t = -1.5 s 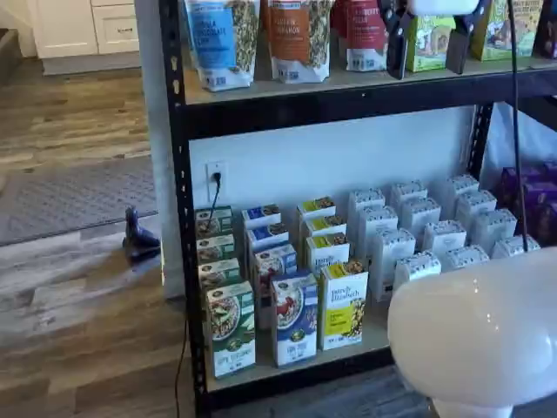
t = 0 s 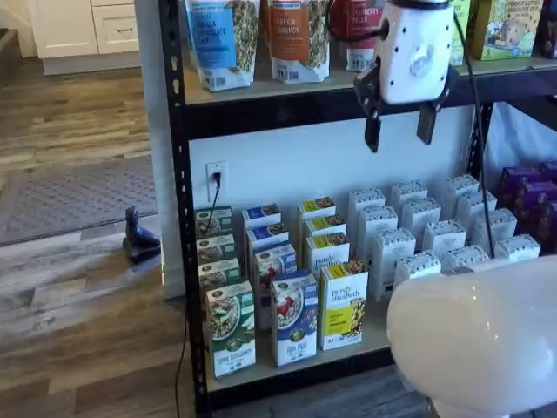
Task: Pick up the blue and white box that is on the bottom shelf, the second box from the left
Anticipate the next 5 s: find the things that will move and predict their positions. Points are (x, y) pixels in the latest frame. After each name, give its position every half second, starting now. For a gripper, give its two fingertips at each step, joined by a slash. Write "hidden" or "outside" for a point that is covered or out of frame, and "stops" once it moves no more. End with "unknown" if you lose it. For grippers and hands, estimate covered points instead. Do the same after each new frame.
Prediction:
robot gripper: (373, 151)/(426, 144) (362, 184)/(411, 176) (359, 219)/(406, 209) (354, 239)/(399, 228) (344, 252)/(387, 241) (332, 261)/(374, 252) (324, 267)/(366, 261) (321, 275)/(364, 269) (322, 284)/(361, 276) (316, 292)/(353, 284) (311, 295)/(346, 288)

